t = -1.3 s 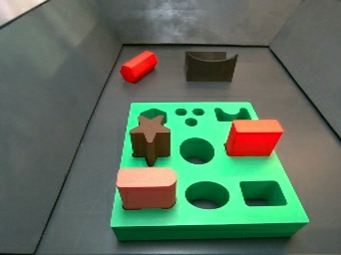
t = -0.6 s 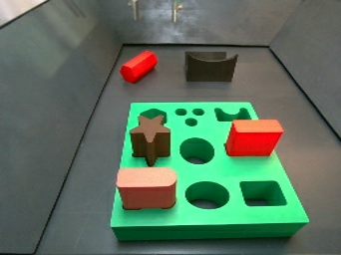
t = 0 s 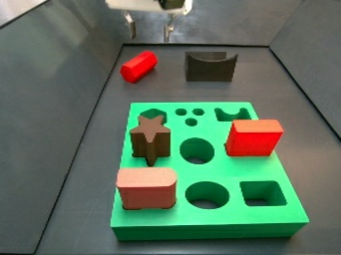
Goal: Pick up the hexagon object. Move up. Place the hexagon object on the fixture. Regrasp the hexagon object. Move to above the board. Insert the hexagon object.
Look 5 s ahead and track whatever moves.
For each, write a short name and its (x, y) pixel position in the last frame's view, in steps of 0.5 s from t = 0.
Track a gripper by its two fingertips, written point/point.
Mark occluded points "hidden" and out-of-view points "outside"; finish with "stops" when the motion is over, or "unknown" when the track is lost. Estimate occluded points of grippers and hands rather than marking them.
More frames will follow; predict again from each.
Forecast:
red hexagonal prism: (139, 67) (139, 67) (139, 67) (140, 66) (139, 60) (139, 53) (139, 45) (140, 29) (141, 14) (145, 1) (156, 0)
gripper: (166, 43)/(137, 40) (163, 58)/(136, 54) (160, 71)/(136, 65) (154, 69)/(143, 66) (154, 69)/(143, 67) (155, 64)/(145, 62) (154, 48)/(142, 46) (154, 32)/(142, 30) (153, 11)/(140, 10) outside outside

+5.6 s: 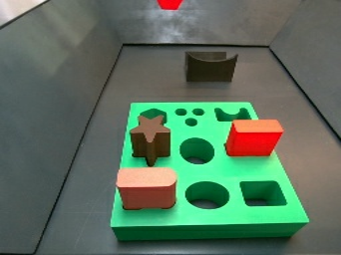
red hexagonal prism: (170, 0) (188, 1) (205, 0) (207, 19) (210, 38) (212, 50) stops
gripper: outside (199, 2)/(181, 3) (212, 3)/(196, 3) (220, 16)/(205, 16) (217, 46)/(203, 45) (217, 62)/(204, 61) (225, 62)/(196, 62) (230, 42)/(199, 42) (235, 21)/(201, 20) (243, 2)/outside (244, 3)/outside

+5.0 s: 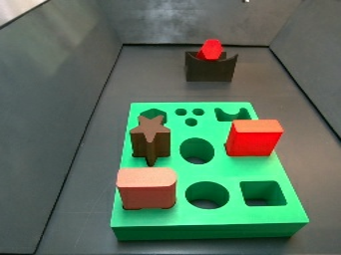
red hexagonal prism: (210, 52) (210, 52) (210, 52) (210, 52) (210, 52) (210, 52) (210, 52) (210, 52) (210, 52) (209, 45) (208, 39)
gripper: (244, 3)/outside (242, 2)/outside outside outside outside outside (228, 23)/(194, 22) (225, 44)/(194, 44) (225, 57)/(194, 57) (216, 57)/(203, 57) (216, 39)/(202, 38)

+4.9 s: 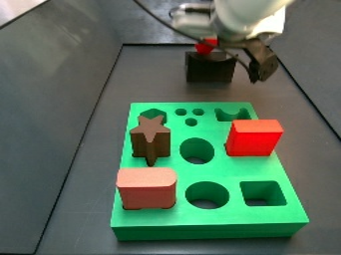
red hexagonal prism: (208, 39) hidden hidden hidden hidden hidden hidden hidden (168, 0) (169, 18) (169, 36)
gripper: (217, 44)/(203, 43) (216, 20)/(201, 18) outside outside outside outside outside outside outside (189, 0)/outside (186, 28)/(159, 23)

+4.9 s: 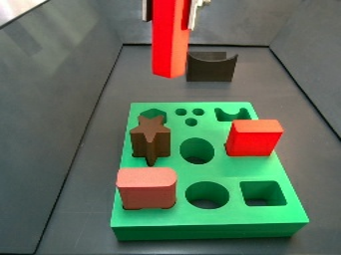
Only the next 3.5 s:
red hexagonal prism: (170, 33) (165, 48) (160, 64) (155, 79) (153, 88) (153, 91) (152, 97) (151, 102)
gripper: (186, 28)/(159, 23) (177, 42)/(151, 36) (169, 62)/(146, 57) (167, 79)/(145, 73) (165, 88)/(144, 82) (165, 91)/(144, 85) (166, 91)/(145, 86) (163, 103)/(143, 97)

